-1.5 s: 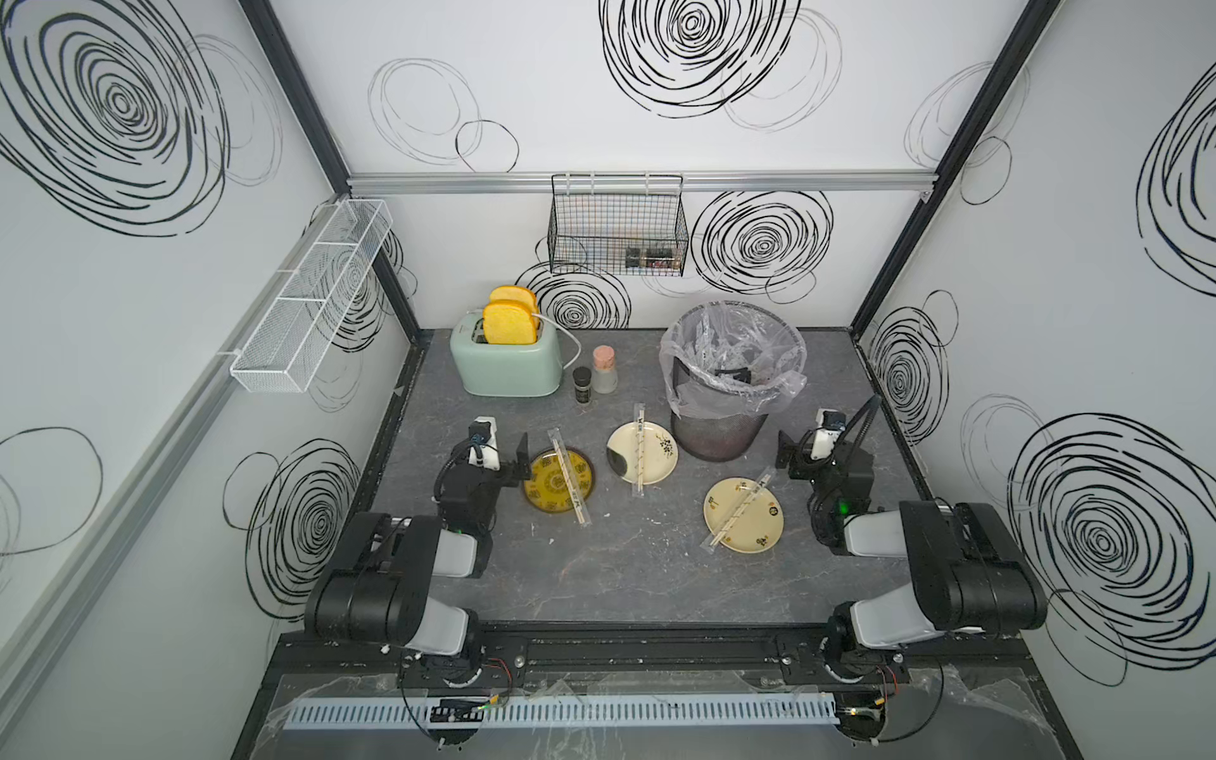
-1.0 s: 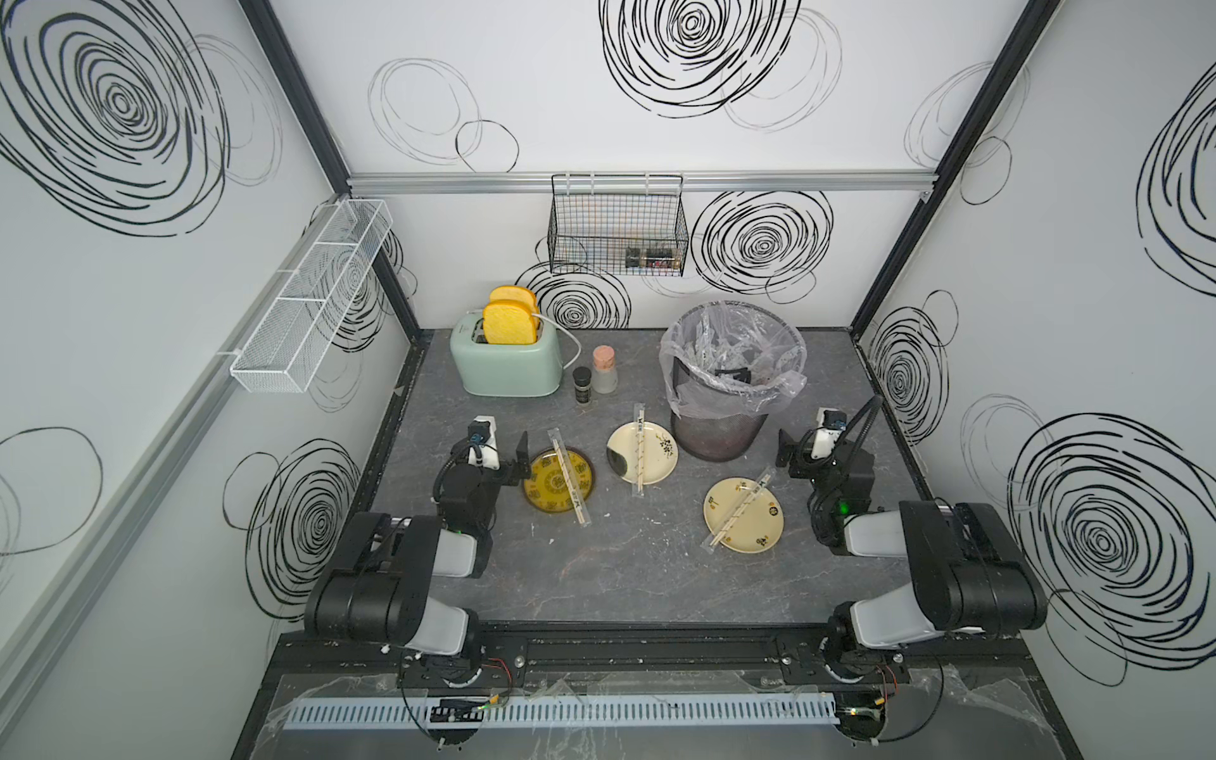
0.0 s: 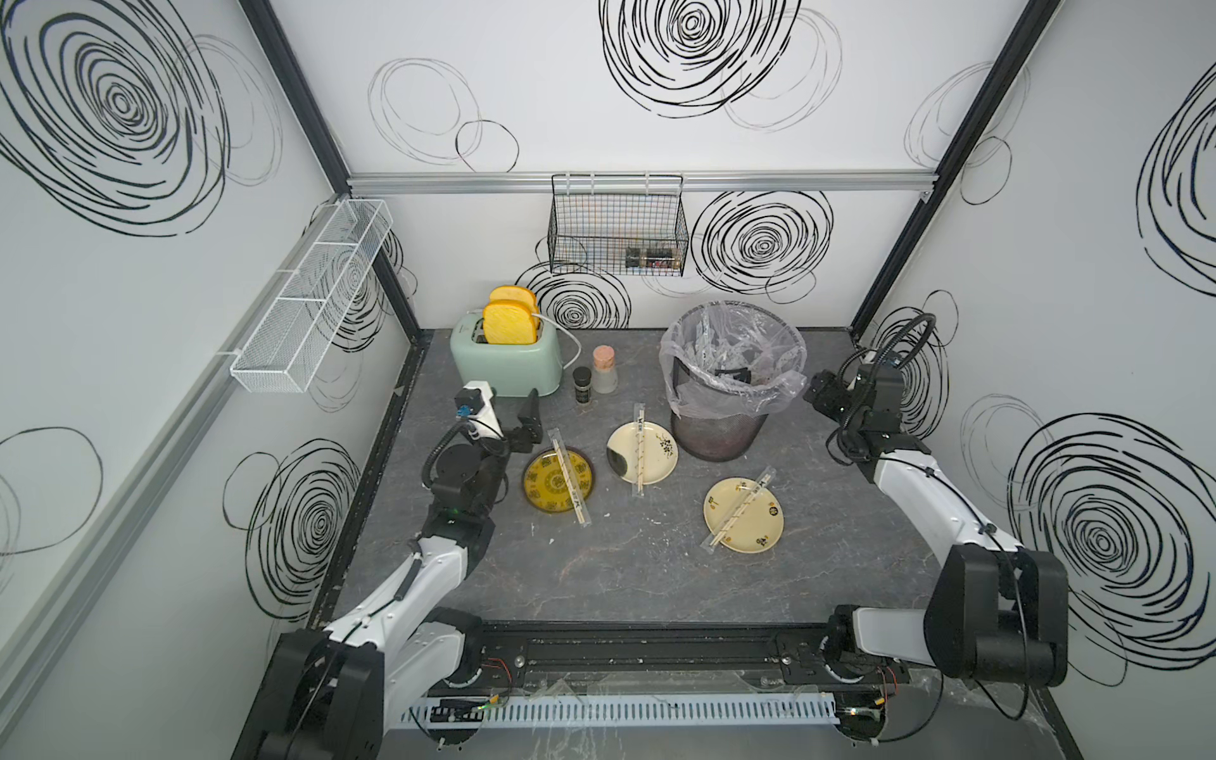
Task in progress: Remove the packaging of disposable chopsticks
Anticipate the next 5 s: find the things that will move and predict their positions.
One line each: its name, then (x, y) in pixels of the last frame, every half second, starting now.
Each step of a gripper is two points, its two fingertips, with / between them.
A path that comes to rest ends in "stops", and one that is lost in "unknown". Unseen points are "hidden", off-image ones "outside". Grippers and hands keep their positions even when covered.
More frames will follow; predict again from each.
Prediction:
wooden chopsticks: (741, 509) (741, 509) (741, 509) (743, 499) (752, 446) (762, 393) (684, 427) (664, 438) (657, 440) (653, 433) (652, 427)
clear plastic wrapper: (741, 509) (741, 509) (741, 509) (743, 499) (752, 446) (762, 393) (684, 428) (664, 439) (657, 442) (653, 434) (652, 427)
robot's left gripper: (495, 390)/(533, 391) (651, 469)/(673, 508) (672, 514)/(685, 559) (672, 515)/(685, 560) (661, 491)/(678, 530) (649, 431)/(669, 460) (644, 396)/(662, 421) (657, 393)/(666, 408) (666, 404)/(666, 404) (662, 390)/(663, 391) (665, 391)/(665, 392)
robot's right gripper: (817, 377)/(853, 398) (771, 465)/(794, 481) (738, 503)/(757, 515) (743, 503)/(748, 506) (781, 463)/(783, 464) (758, 384)/(760, 384) (662, 431)/(663, 429) (653, 438)/(654, 436) (647, 440)/(648, 438) (653, 460)/(661, 443) (653, 465)/(657, 452)

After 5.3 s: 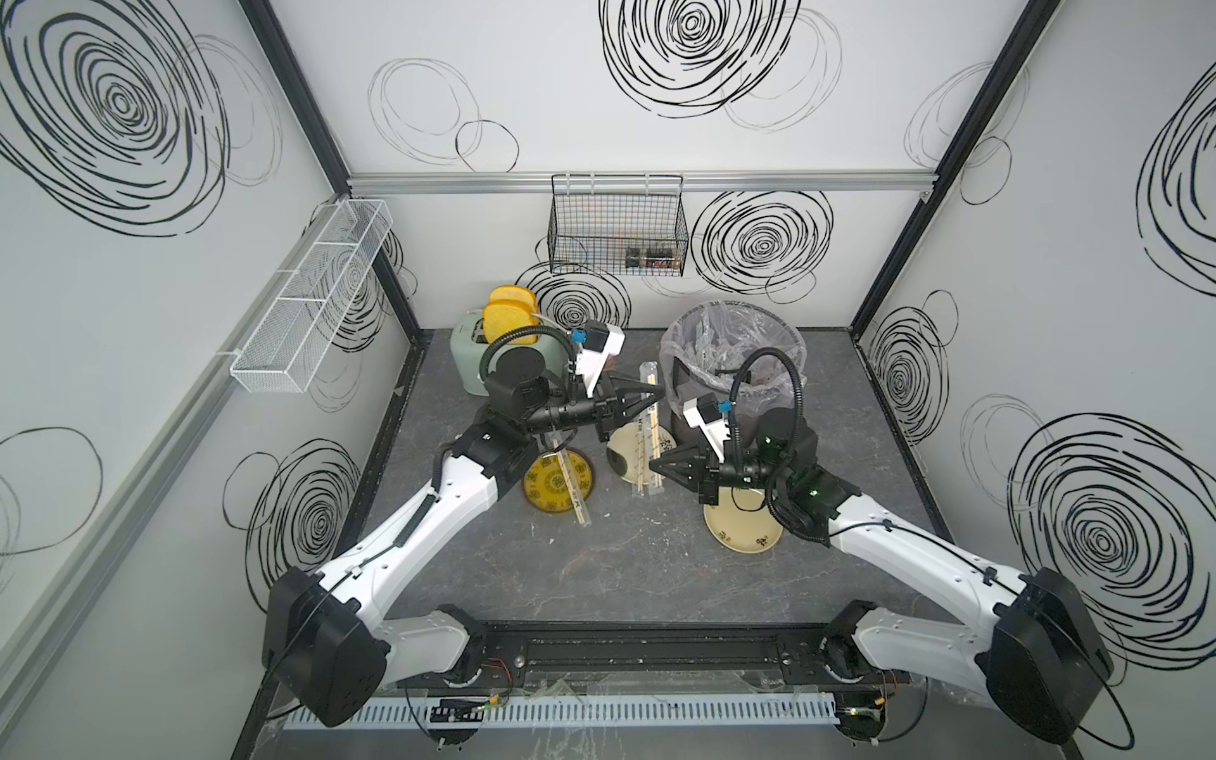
clear plastic wrapper: (652, 427) (652, 432) (649, 435) (646, 441) (646, 441) (646, 439) (643, 443) stops
robot's left gripper: (663, 391)/(664, 391) (663, 404)/(663, 405) (662, 413)/(663, 414) (664, 432)/(666, 436) (649, 403)/(659, 429) (657, 387)/(661, 395) (652, 403)/(653, 405) (651, 417)/(651, 418) (644, 416)/(645, 417) (646, 420)/(647, 421) (644, 414)/(650, 431)
robot's right gripper: (651, 463)/(651, 461) (648, 456)/(648, 455) (646, 462)/(646, 461) (642, 449)/(642, 447) (639, 447)/(639, 445) (637, 449)/(637, 448) (635, 452)/(635, 451) (633, 446)/(633, 445) (637, 459)/(639, 441) (630, 466)/(629, 451) (629, 454)/(629, 453)

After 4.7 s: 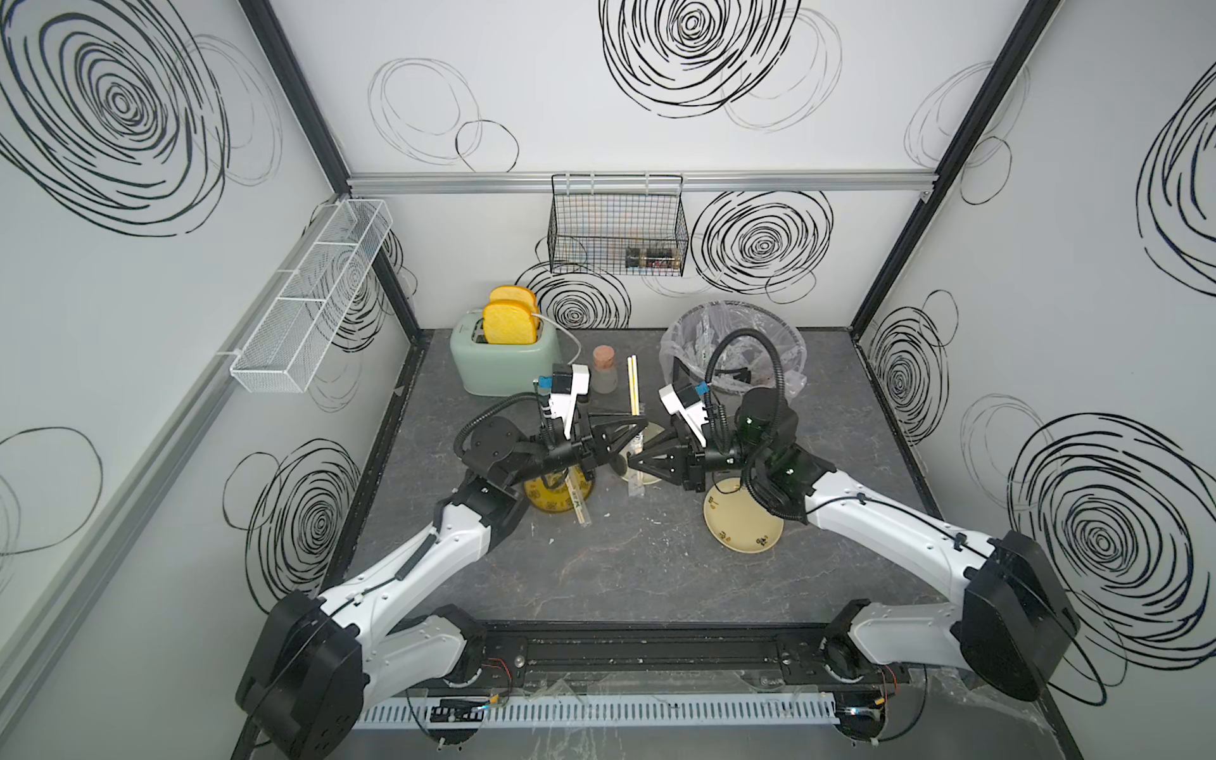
wooden chopsticks: (636, 412) (636, 411) (636, 409) (629, 404) (621, 398) (615, 399) stops
clear plastic wrapper: (636, 452) (637, 450) (638, 447) (634, 442) (628, 436) (625, 440) (622, 445) (623, 448) (625, 455) (635, 486) (640, 500)
robot's left gripper: (646, 420)/(647, 421) (639, 406)/(646, 424) (644, 377)/(651, 391) (636, 370)/(636, 370) (627, 367)/(627, 367) (621, 369)/(621, 369) stops
robot's right gripper: (629, 460)/(628, 455) (630, 453)/(630, 452) (630, 457)/(630, 455) (629, 466)/(630, 450) (626, 472)/(627, 462) (628, 481)/(628, 480) (637, 506)/(639, 499) (622, 467)/(626, 450) (619, 470)/(620, 467) (627, 490)/(627, 489) (636, 497)/(636, 496)

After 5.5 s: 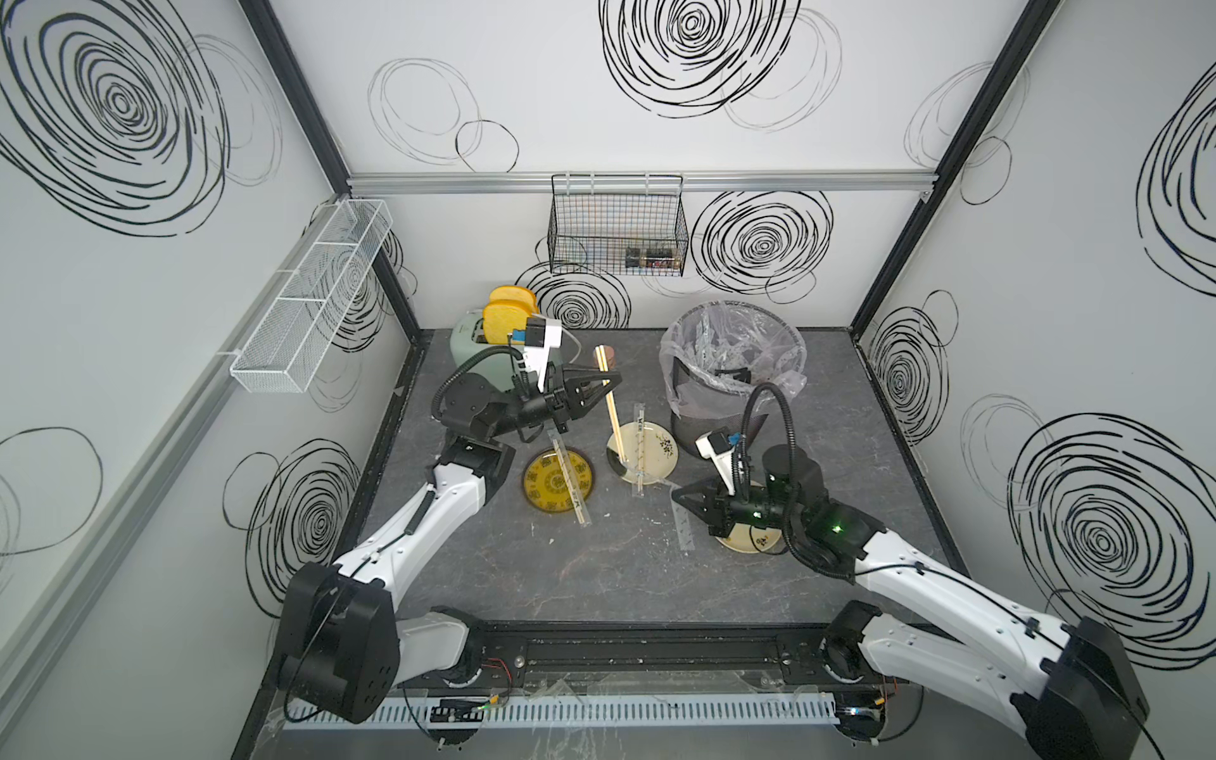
clear plastic wrapper: (682, 513) (730, 424) (768, 310) (709, 336) (715, 366) (716, 374) stops
robot's right gripper: (672, 496)/(673, 495) (728, 401)/(729, 400) (768, 323)/(769, 323) (716, 335)/(717, 335) (725, 380)/(726, 379) (717, 385)/(727, 383) (716, 343)/(742, 339) (711, 335)/(739, 327) (604, 426)/(617, 407) (599, 422)/(603, 418) (605, 420)/(606, 419)

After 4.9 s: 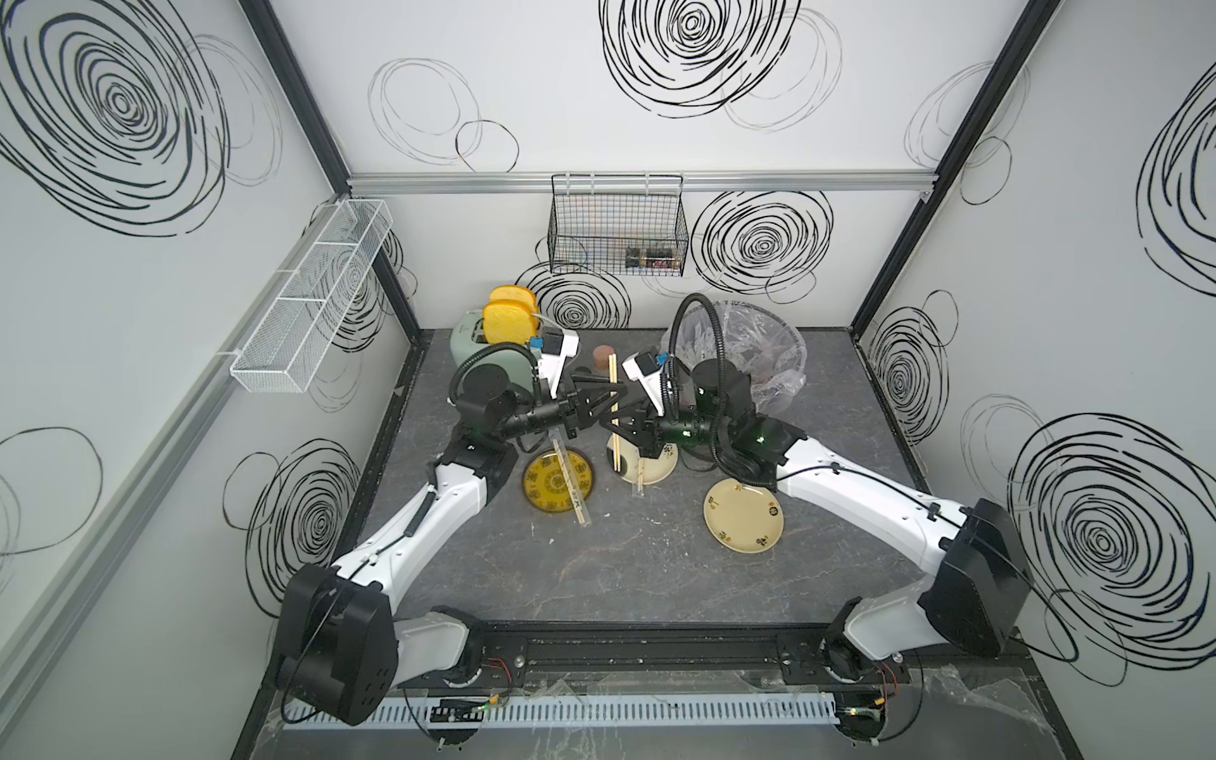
wooden chopsticks: (616, 412) (670, 457) (725, 501) (747, 516) stops
robot's left gripper: (624, 384)/(626, 389) (621, 382)/(628, 393) (620, 384)/(627, 394) (620, 382)/(627, 393) (620, 383)/(628, 394) (620, 383)/(628, 393) (620, 384)/(627, 394) (620, 385)/(627, 394) (620, 385)/(628, 395) (641, 405)/(653, 416) (633, 446)/(648, 455)
robot's right gripper: (602, 420)/(603, 418) (655, 444)/(657, 443) (721, 518)/(723, 518) (745, 519)/(746, 520) (738, 510)/(739, 511) (737, 515)/(741, 517) (736, 514)/(742, 518) (738, 509)/(749, 516) (741, 488)/(754, 494) (696, 493)/(709, 487) (684, 506)/(696, 495)

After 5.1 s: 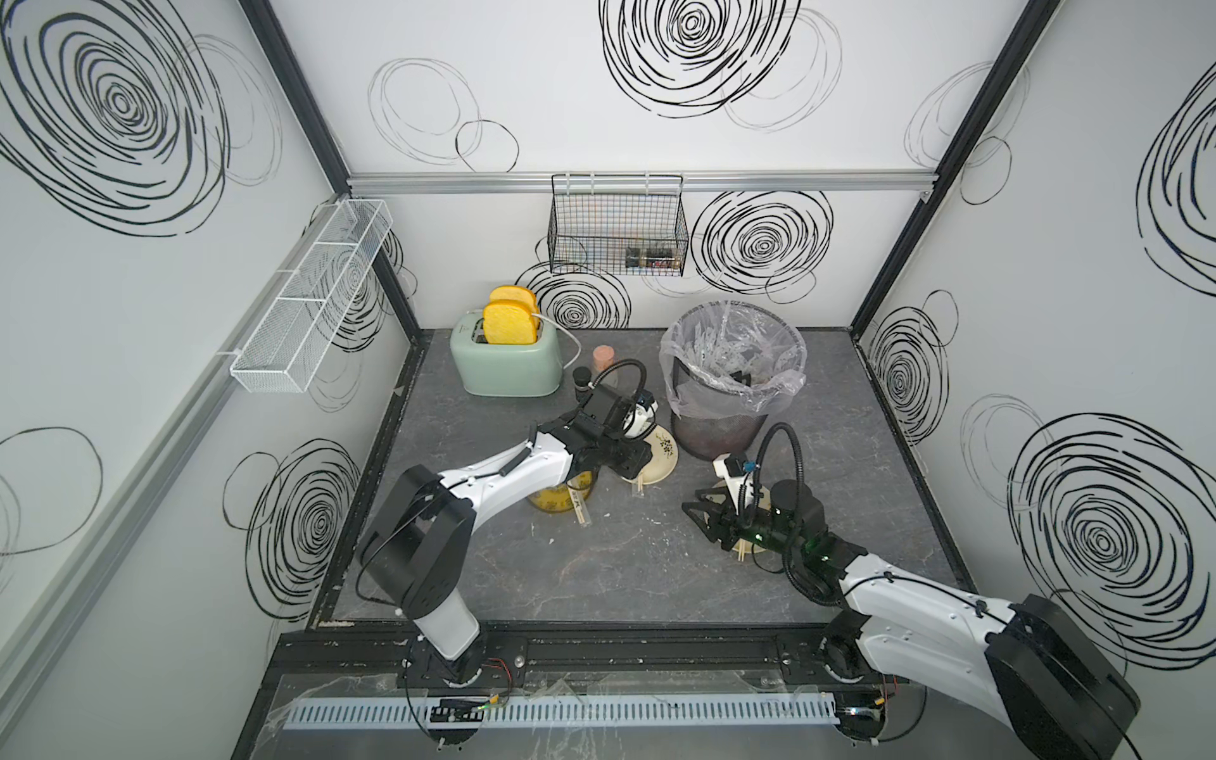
wrapped chopsticks: (638, 450) (638, 450) (638, 449) (635, 448) (631, 434) (620, 399) (621, 401) (623, 403) (624, 404) (630, 406) (644, 414)
robot's left gripper: (635, 448)/(650, 457) (635, 445)/(650, 453) (631, 449)/(644, 455) (638, 451)/(641, 452) (635, 438)/(638, 439) (627, 406)/(628, 407) (630, 407)/(631, 408) (629, 410)/(630, 410) (630, 411)/(631, 412) (628, 410)/(633, 416) (629, 379)/(641, 396)
robot's right gripper: (682, 507)/(694, 495) (673, 513)/(686, 499) (673, 512)/(686, 498) (672, 512)/(686, 499) (674, 511)/(688, 497) (670, 490)/(685, 473) (634, 462)/(644, 449) (606, 456)/(614, 445) (604, 455)/(609, 448) (611, 450)/(612, 450) (637, 464)/(637, 463)

